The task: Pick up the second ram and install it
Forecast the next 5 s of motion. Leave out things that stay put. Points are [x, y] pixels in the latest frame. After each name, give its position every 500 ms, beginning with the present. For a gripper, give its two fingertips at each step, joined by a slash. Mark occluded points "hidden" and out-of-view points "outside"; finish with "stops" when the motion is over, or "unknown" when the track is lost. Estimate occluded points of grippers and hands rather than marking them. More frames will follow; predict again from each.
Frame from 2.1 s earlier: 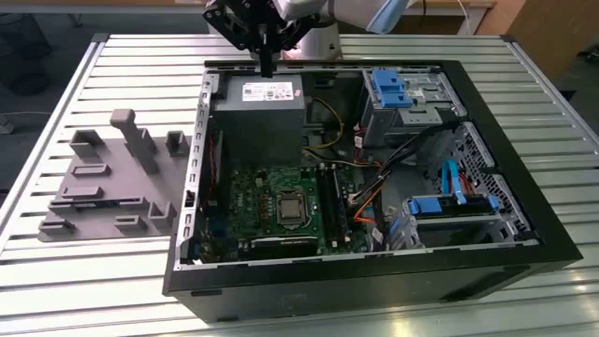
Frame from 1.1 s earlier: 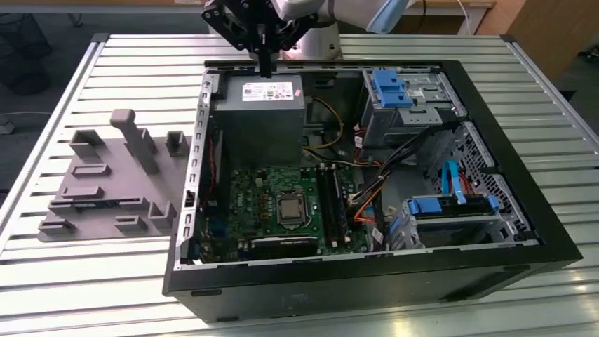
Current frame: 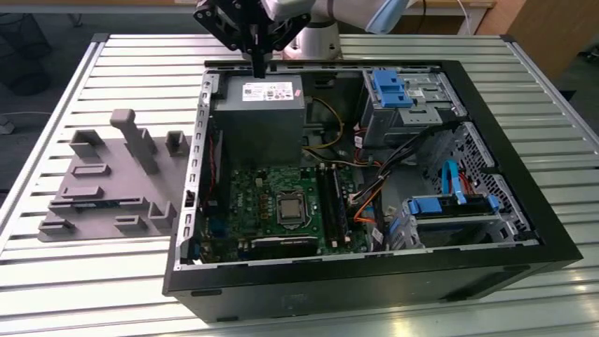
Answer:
gripper: [259, 84]/[259, 84] [256, 84]/[255, 84] [254, 84]/[254, 84] [254, 84]/[253, 84] [251, 84]/[250, 84] [248, 84]/[247, 84] [245, 85]/[244, 85] [242, 85]/[242, 85] [239, 85]/[239, 85] [236, 85]/[236, 85] [233, 85]/[233, 85]

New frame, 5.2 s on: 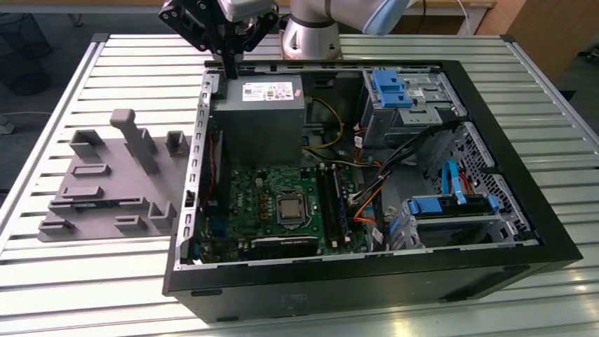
gripper: [232, 85]/[232, 85] [229, 85]/[228, 85] [226, 85]/[225, 85] [222, 85]/[222, 85] [219, 85]/[218, 85] [215, 86]/[215, 86] [212, 86]/[211, 86] [207, 86]/[207, 86] [203, 86]/[203, 86] [199, 86]/[199, 86] [195, 86]/[195, 86]

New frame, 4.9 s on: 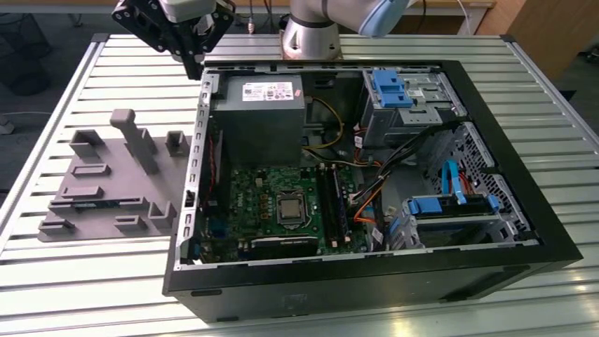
gripper: [196, 86]/[196, 86] [192, 86]/[192, 86] [188, 87]/[188, 87] [184, 87]/[183, 87] [179, 87]/[179, 87] [174, 87]/[173, 87] [169, 87]/[168, 87] [162, 87]/[162, 87] [155, 88]/[155, 88] [149, 91]/[148, 91] [143, 95]/[143, 95]

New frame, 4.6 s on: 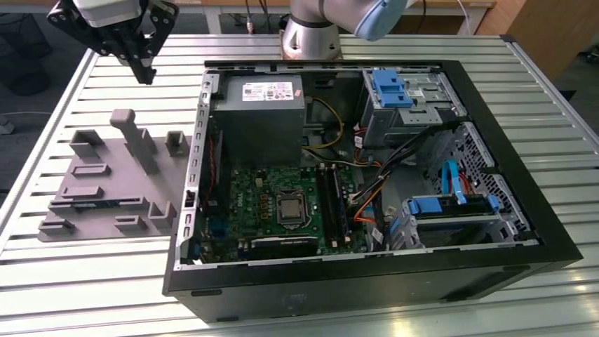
gripper: [148, 91]/[147, 91] [142, 96]/[142, 96] [136, 100]/[136, 100] [128, 101]/[128, 101] [122, 102]/[122, 102] [118, 102]/[118, 102] [118, 102]/[117, 102] [113, 103]/[112, 103] [107, 107]/[106, 107] [100, 110]/[99, 110] [91, 112]/[90, 112]

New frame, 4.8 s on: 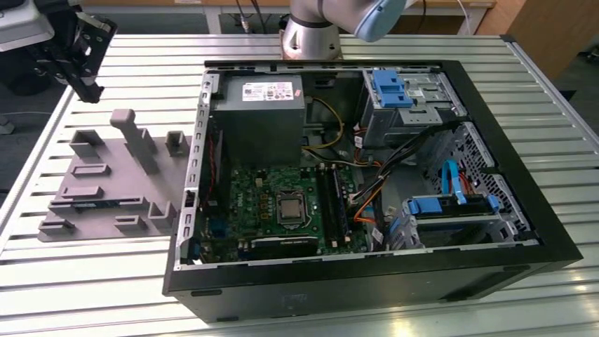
gripper: [95, 111]/[94, 111] [85, 112]/[85, 112] [76, 114]/[76, 114] [68, 115]/[67, 115] [60, 116]/[59, 116] [52, 117]/[52, 117] stops

